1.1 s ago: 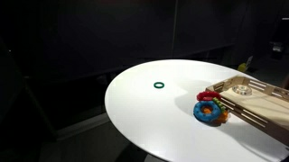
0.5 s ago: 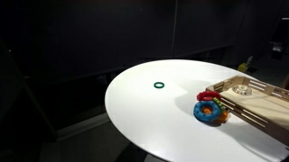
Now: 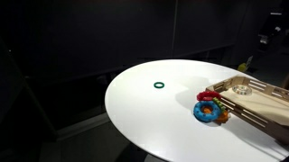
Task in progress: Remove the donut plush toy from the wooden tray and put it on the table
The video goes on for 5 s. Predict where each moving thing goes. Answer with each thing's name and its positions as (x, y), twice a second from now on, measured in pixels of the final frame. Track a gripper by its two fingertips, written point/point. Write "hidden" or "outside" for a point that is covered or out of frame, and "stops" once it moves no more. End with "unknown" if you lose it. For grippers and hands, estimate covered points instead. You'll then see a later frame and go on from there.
clear donut ring with beads: (242, 90) (242, 90) (242, 90) (242, 90) (242, 90) (242, 90) (242, 90) (242, 90) (241, 90) (239, 88) (233, 81)
gripper: (284, 49)/(263, 52) (275, 54)/(257, 57) (262, 66)/(248, 67) (261, 70)/(247, 72) (260, 71)/(246, 73) (253, 78)/(241, 81) (249, 85)/(238, 88) (241, 88)/(232, 92) (237, 90)/(230, 94) (233, 90)/(230, 91) (230, 84)/(228, 85)

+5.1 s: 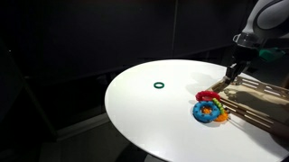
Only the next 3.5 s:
clear donut ring with beads: (233, 80) (222, 73) (212, 76) (205, 84) (204, 91) (201, 93) (199, 94) (197, 94)
gripper: (230, 83)/(227, 84) (219, 75)/(217, 77) (208, 78)/(206, 79) (203, 87)/(201, 89) (206, 93)/(203, 96) (212, 93)/(205, 100) (213, 86)/(206, 92) (220, 73)/(212, 78)

